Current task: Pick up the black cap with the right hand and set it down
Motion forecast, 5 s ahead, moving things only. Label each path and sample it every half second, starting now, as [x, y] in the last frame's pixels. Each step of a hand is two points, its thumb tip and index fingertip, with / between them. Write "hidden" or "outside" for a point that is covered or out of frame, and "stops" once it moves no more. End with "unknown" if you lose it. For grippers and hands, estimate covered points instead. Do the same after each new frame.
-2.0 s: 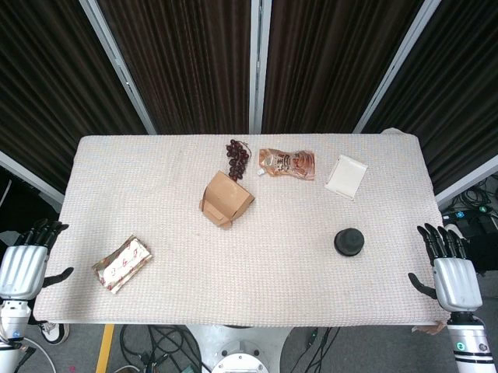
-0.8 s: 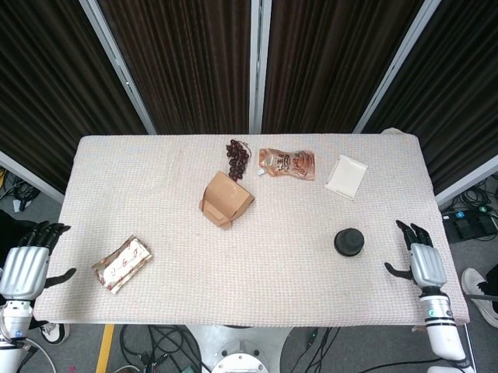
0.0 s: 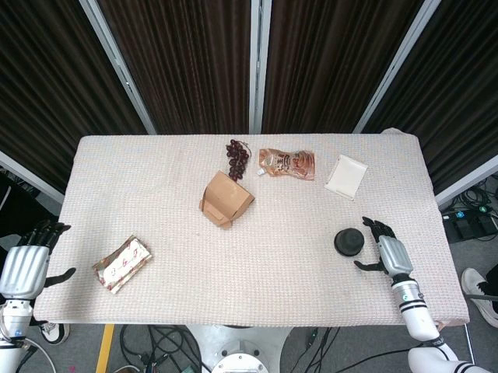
black cap: [349, 242] [349, 242] [349, 242] [349, 242] [349, 242] [352, 233] [366, 212] [364, 228] [372, 211] [352, 221] [357, 214]
black round base with white dice: [348, 243] [348, 243] [348, 243] [348, 243] [347, 242] [350, 234] [363, 212] [363, 228] [367, 210] [351, 221] [355, 214]
right robot hand: [355, 262]/[363, 219] [347, 259]/[355, 221] [343, 259]/[348, 225] [344, 258]/[349, 225] [343, 256]/[350, 226] [345, 248]/[352, 218] [357, 229]/[364, 194] [357, 242]/[362, 212] [359, 228]/[371, 189] [346, 239]/[349, 204] [348, 233]/[355, 194]

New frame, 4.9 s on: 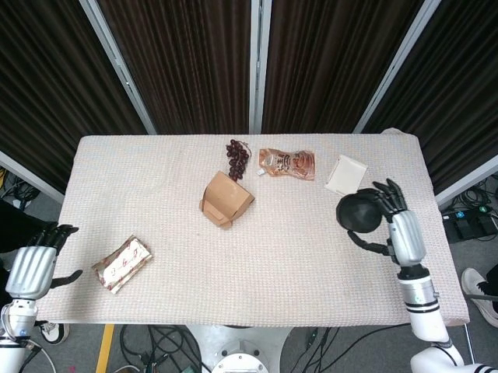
black cap: [359, 212] [352, 221] [305, 232] [363, 214] [333, 222] [317, 235] [341, 239] [340, 241] [340, 243] [340, 244] [344, 238]
black round base with white dice: [356, 212] [350, 222] [304, 233] [363, 215] [332, 223] [317, 236] [340, 239] [339, 242] stops
right robot hand: [349, 232]/[357, 191] [345, 239]/[349, 205] [304, 250]/[298, 216] [359, 231]/[360, 198] [329, 239]/[328, 206] [316, 251]/[311, 220] [338, 253]/[337, 223] [338, 255]/[336, 226] [341, 257]/[338, 221] [342, 257]/[340, 220] [343, 251]/[344, 215]

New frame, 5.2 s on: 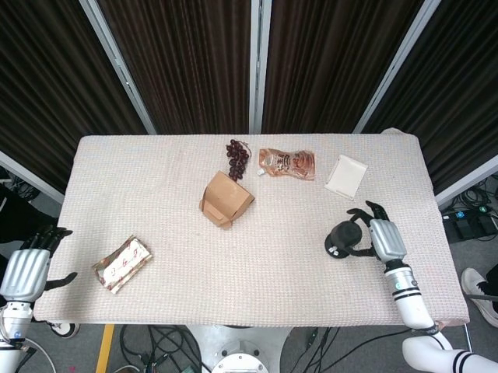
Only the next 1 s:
black cap: [346, 235] [377, 242] [376, 246]
right robot hand: [345, 248]/[348, 212] [375, 254]/[381, 219] [378, 257]/[385, 218]

